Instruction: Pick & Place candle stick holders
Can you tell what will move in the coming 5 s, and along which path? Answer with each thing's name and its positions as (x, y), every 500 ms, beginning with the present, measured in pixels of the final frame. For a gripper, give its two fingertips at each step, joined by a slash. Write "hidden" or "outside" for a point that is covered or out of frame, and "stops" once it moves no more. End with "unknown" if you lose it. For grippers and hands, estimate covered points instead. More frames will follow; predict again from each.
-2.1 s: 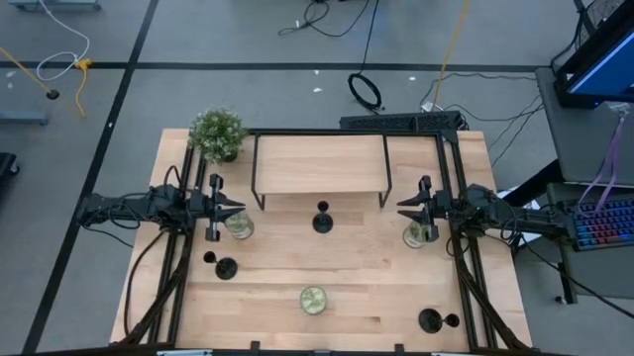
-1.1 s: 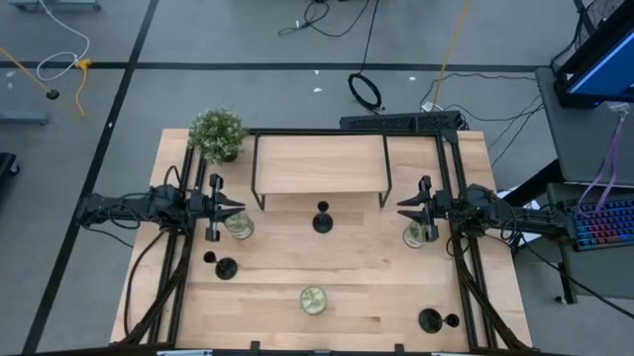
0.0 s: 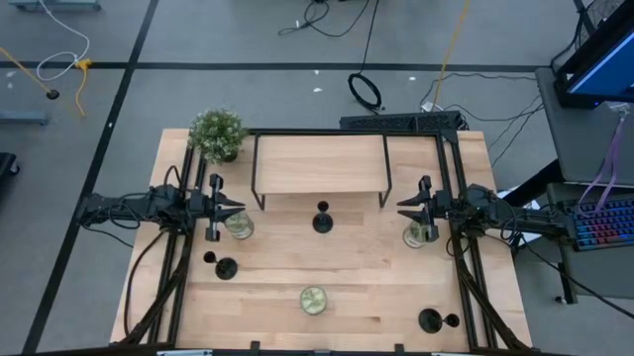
robot's right gripper: (398, 213)/(397, 207) (398, 213)/(397, 207) (398, 213)/(397, 207) (404, 206)/(404, 200) (407, 203)/(407, 195) (380, 209)/(379, 196) (343, 221)/(342, 209) (328, 226)/(327, 215) (326, 225)/(327, 215) (320, 220)/(323, 211) (318, 213)/(318, 212)

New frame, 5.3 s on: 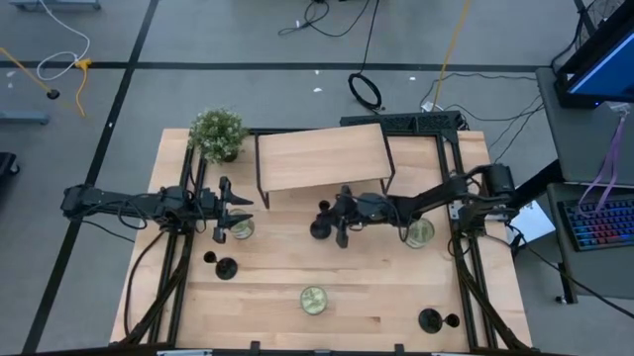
black candlestick holder: (321, 221) (345, 173) (365, 133) (371, 124) stops
robot's left gripper: (254, 204)/(253, 216) (254, 203)/(253, 216) (254, 203)/(253, 215) (254, 203)/(253, 215) (254, 204)/(253, 215) (251, 214)/(249, 226) (223, 255)/(211, 264) (233, 264)/(222, 274) (234, 252)/(225, 263) (213, 254)/(204, 265) (214, 251)/(207, 261)
robot's right gripper: (317, 216)/(317, 216) (337, 170)/(337, 169) (365, 125)/(365, 125) (372, 117)/(373, 117) (371, 119)/(377, 115) (376, 128)/(384, 121) (371, 151)/(377, 142) (367, 161)/(372, 152) (367, 161)/(372, 151) (366, 167)/(370, 157) (365, 169)/(369, 159)

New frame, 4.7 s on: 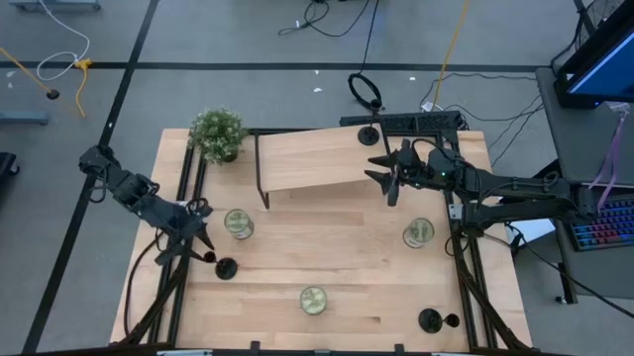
black candlestick holder: (221, 265) (221, 265) (221, 265) (221, 265) (221, 265) (222, 266) (240, 259) (278, 218) (303, 158) (312, 131) (310, 127)
robot's left gripper: (215, 251)/(207, 261) (216, 251)/(208, 261) (218, 251)/(210, 262) (208, 250)/(201, 260) (216, 255)/(210, 265) (224, 260)/(220, 265) (239, 270)/(238, 271) (279, 216)/(279, 217) (308, 153)/(308, 153) (316, 127)/(316, 127) (311, 125)/(311, 126)

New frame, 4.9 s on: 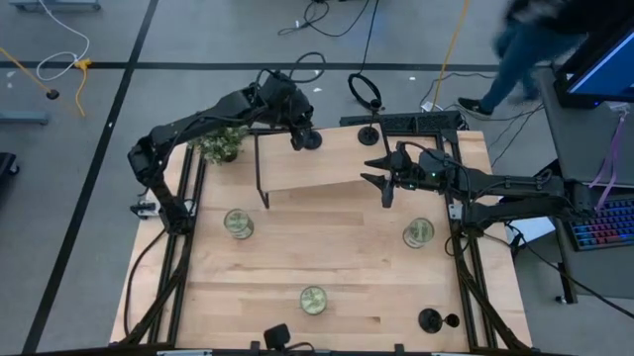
black candlestick holder: (438, 320) (438, 320) (438, 320) (438, 320) (438, 320) (438, 320) (438, 320) (437, 320) (434, 321) (424, 324) (412, 329)
robot's left gripper: (310, 125)/(311, 126) (311, 125)/(312, 127) (310, 127)/(311, 129) (307, 121)/(310, 129) (296, 137)/(299, 149) (295, 150)/(296, 163) (296, 152)/(297, 165) (296, 152)/(298, 165) (294, 153)/(295, 167) (290, 147)/(292, 160) (289, 148)/(291, 161)
robot's right gripper: (361, 172)/(365, 162) (361, 176)/(364, 165) (362, 199)/(360, 187) (362, 199)/(360, 187) (381, 217)/(377, 206) (430, 273)/(417, 267) (457, 301)/(444, 299) (452, 317)/(439, 313) (442, 328)/(432, 325) (426, 322)/(426, 322) (392, 289)/(392, 289)

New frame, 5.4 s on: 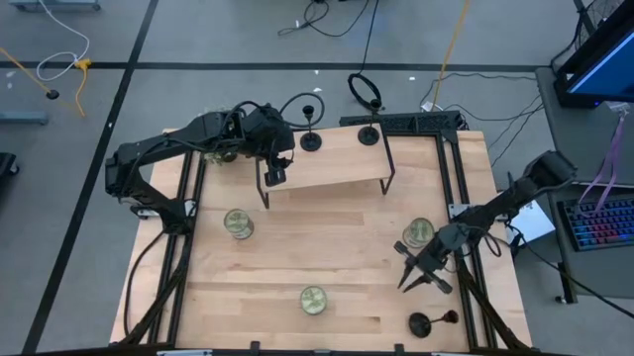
black candlestick holder: (431, 322) (425, 327) (424, 327) (424, 327) (424, 327) (415, 313) (393, 279) (371, 244) (351, 215) (348, 209) (348, 207)
robot's left gripper: (289, 147)/(292, 161) (289, 148)/(292, 161) (289, 147)/(293, 160) (289, 148)/(293, 160) (290, 147)/(294, 159) (290, 147)/(294, 159) (294, 144)/(298, 157) (306, 145)/(309, 159) (337, 194)/(336, 208) (344, 199)/(346, 212) (349, 197)/(350, 210)
robot's right gripper: (403, 293)/(399, 290) (429, 302)/(421, 298) (438, 320)/(431, 317) (430, 332)/(422, 329) (433, 336)/(425, 333) (431, 340)/(426, 338) (405, 324)/(404, 324) (375, 247)/(375, 246) (346, 209)/(346, 208) (345, 202)/(345, 201) (345, 201)/(345, 200)

